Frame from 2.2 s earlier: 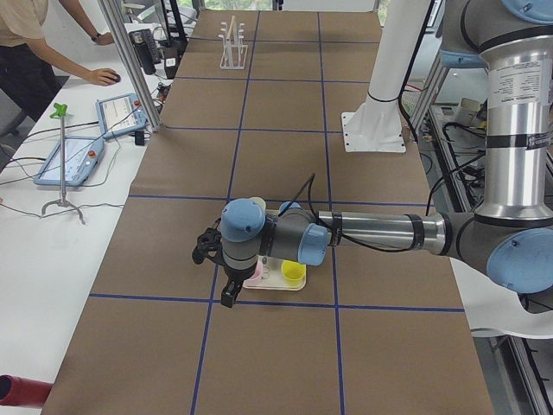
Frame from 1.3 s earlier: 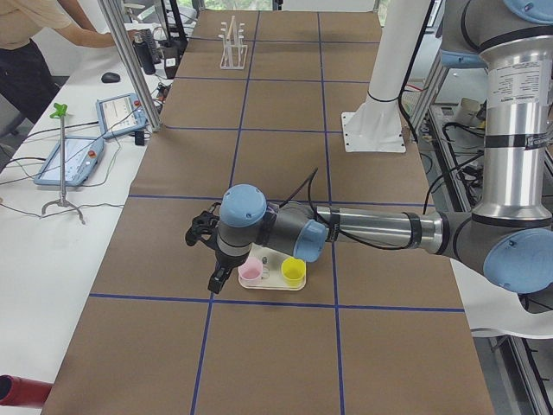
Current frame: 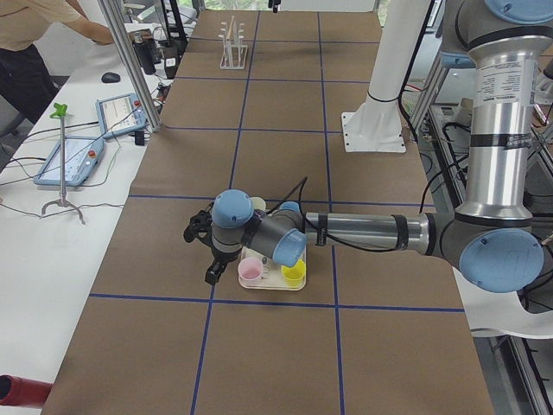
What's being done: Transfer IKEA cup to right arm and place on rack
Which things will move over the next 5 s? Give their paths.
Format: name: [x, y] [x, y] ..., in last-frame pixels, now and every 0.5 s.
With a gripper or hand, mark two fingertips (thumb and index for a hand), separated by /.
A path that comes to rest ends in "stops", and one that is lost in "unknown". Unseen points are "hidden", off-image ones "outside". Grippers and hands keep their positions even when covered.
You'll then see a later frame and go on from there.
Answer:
pink cup: [251, 272] [251, 272] [251, 272] [250, 272] [249, 272] [245, 270] [233, 223] [223, 169] hidden hidden hidden
human hand on the left: [108, 35]/[114, 41] [108, 35]/[114, 41] [108, 35]/[114, 41] [108, 38]/[114, 43] [109, 56]/[115, 61] [108, 69]/[115, 73] [108, 54]/[115, 58] [109, 42]/[116, 46] [111, 55]/[118, 60] [112, 72]/[120, 77] [113, 63]/[121, 68]
robot's left gripper: [216, 279]/[232, 254] [232, 291]/[244, 266] [238, 290]/[248, 270] [242, 285]/[249, 273] [246, 279]/[246, 278] [237, 274]/[237, 273] [214, 233]/[214, 232] [222, 166]/[222, 166] [238, 122]/[238, 122] [250, 97]/[250, 96] [258, 83]/[258, 82]
robot's right gripper: [276, 16]/[271, 11] [280, 30]/[276, 23] [280, 31]/[277, 25] [281, 31]/[277, 25] [280, 31]/[277, 25] [275, 31]/[270, 25] [264, 36]/[257, 31] [258, 46]/[248, 40] [260, 68]/[247, 61] [269, 77]/[254, 70] [279, 79]/[263, 72]

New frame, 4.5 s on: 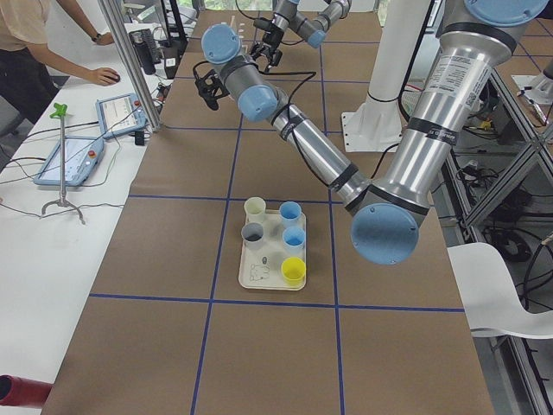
human hand on the left: [112, 73]/[120, 78] [113, 64]/[121, 68] [114, 55]/[121, 59] [113, 53]/[121, 57] [109, 61]/[118, 64] [109, 65]/[118, 69] [111, 69]/[119, 73] [113, 72]/[121, 77] stops
robot's left gripper: [249, 98]/[248, 97] [257, 85]/[257, 85] [265, 75]/[265, 74] [275, 69]/[274, 68] [277, 70]/[277, 69] [277, 71]/[276, 70] [276, 71]/[276, 70] [276, 71]/[275, 70] [273, 71]/[273, 70] [274, 71]/[272, 68] [277, 76]/[267, 59]
robot's right gripper: [268, 76]/[254, 70] [278, 79]/[262, 72] [282, 81]/[266, 74] [282, 79]/[265, 72] stops

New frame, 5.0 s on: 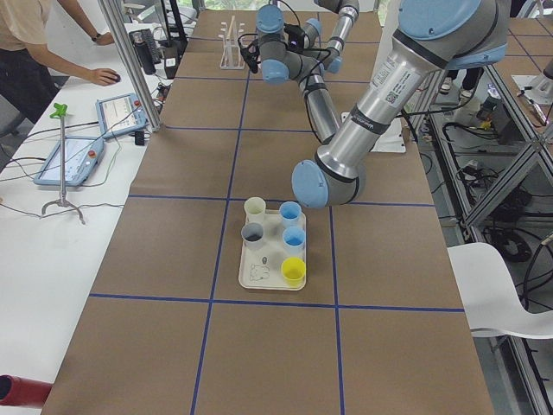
pink cup: hidden hidden hidden [241, 35] hidden hidden hidden [220, 10] [222, 15] [223, 19] [225, 23]
human hand on the left: [112, 73]/[120, 78] [100, 55]/[105, 63] [91, 42]/[93, 52] outside outside outside outside [6, 34]/[3, 45] [10, 65]/[10, 75] [18, 83]/[19, 92] [32, 80]/[34, 89]
human hand on the right: [107, 43]/[116, 39] [107, 43]/[116, 39] [101, 41]/[109, 38] [80, 34]/[87, 38] [62, 44]/[68, 49] [44, 54]/[49, 60] [46, 38]/[51, 44] [51, 21]/[57, 26] [51, 35]/[57, 40] [53, 42]/[59, 46] [57, 37]/[63, 41]
robot's left gripper: [277, 76]/[267, 59] [268, 93]/[258, 73] [244, 143]/[242, 122] [222, 203]/[230, 181] [220, 217]/[230, 194] [223, 218]/[233, 195] stops
robot's right gripper: [278, 77]/[266, 71] [268, 73]/[256, 65] [256, 58]/[247, 48] [251, 33]/[240, 24] [241, 7]/[230, 0] outside outside [227, 7]/[217, 9] [228, 10]/[218, 12] [229, 13]/[219, 15] [229, 15]/[219, 17]

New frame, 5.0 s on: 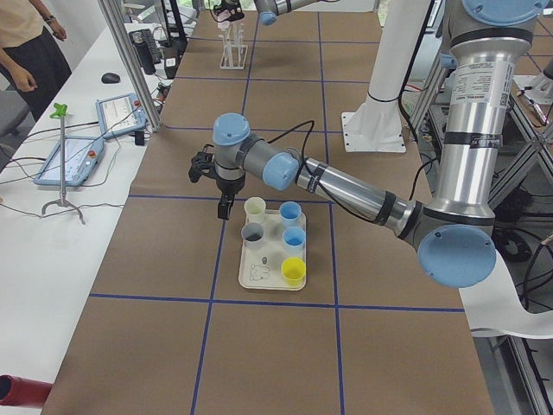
grey cup: [252, 236] [252, 236] [252, 236] [252, 236] [252, 236] [252, 236] [252, 236] [252, 236] [252, 236] [250, 233] [243, 224]
metal reacher tool with green handle: [62, 164] [62, 164] [62, 164] [62, 164] [62, 164] [62, 164] [63, 164] [58, 136] [43, 64] [36, 17] [40, 13]
human hand on the left: [33, 80]/[35, 89] [12, 92]/[12, 101] outside outside outside [70, 65]/[75, 73] [66, 89]/[68, 98] [59, 89]/[60, 99] [50, 53]/[51, 62] [45, 24]/[48, 33] [47, 8]/[53, 17]
human hand on the right: [57, 36]/[63, 41] [61, 49]/[67, 54] [60, 64]/[66, 70] [60, 65]/[67, 71] [63, 59]/[69, 64] [64, 54]/[70, 59] [64, 50]/[70, 56] [64, 46]/[69, 52] [63, 43]/[69, 48] [62, 41]/[68, 46] outside
robot's left gripper: [226, 218]/[234, 195] [226, 218]/[235, 195] [226, 218]/[235, 194] [226, 207]/[236, 184] [228, 211]/[239, 189] [237, 229]/[247, 208] [237, 245]/[247, 224] [244, 253]/[253, 233] [252, 249]/[258, 237] [256, 241]/[256, 241] [243, 236]/[244, 235]
robot's right gripper: [229, 15]/[219, 17] [230, 16]/[219, 19] [228, 15]/[214, 18] [228, 21]/[213, 18] [242, 27]/[226, 17] [255, 46]/[243, 38] [261, 54]/[249, 47] [261, 55]/[250, 47] [261, 55]/[249, 47] [261, 55]/[249, 47] [263, 59]/[251, 51]

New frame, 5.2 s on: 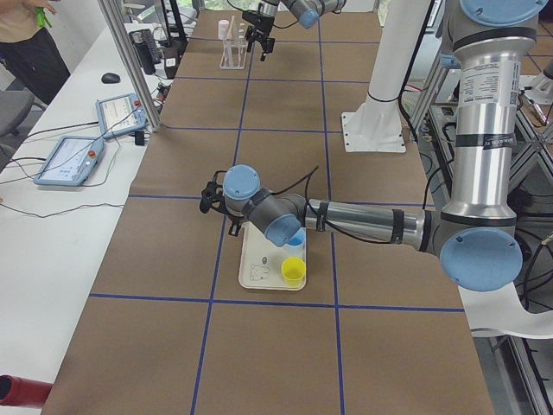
robot's left gripper: [239, 225]/[240, 224] [239, 155]/[239, 154] [253, 104]/[252, 104] [267, 79]/[267, 78] [273, 73]/[272, 72] [274, 72]/[273, 72] [273, 73]/[273, 72] [273, 73]/[273, 72] [275, 72]/[272, 66] [276, 84]/[265, 63] [267, 108]/[258, 86]
robot's right gripper: [263, 62]/[250, 54] [266, 72]/[252, 64] [272, 82]/[256, 73] [280, 82]/[262, 73] [282, 79]/[264, 70] [282, 78]/[264, 68] [282, 78]/[264, 68] [282, 77]/[264, 67] [278, 78]/[264, 71] [271, 81]/[259, 73] [261, 77]/[250, 68]

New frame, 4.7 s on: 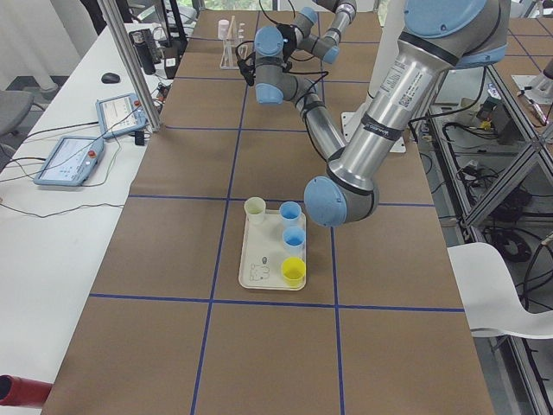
grey cup: hidden hidden [235, 39] [228, 21] [223, 17] [217, 12] [214, 10] [215, 13] [216, 16] [215, 20] [217, 22]
robot's left gripper: [273, 93]/[263, 72] [262, 124]/[254, 102] [250, 163]/[247, 140] [234, 199]/[238, 175] [234, 204]/[238, 180] stops
robot's right gripper: [266, 81]/[254, 73] [257, 69]/[247, 59] [245, 49]/[236, 38] [235, 23]/[224, 14] [227, 5]/[216, 2] [221, 2]/[211, 2] [220, 6]/[210, 7] [221, 10]/[211, 11] [221, 15]/[212, 17] stops

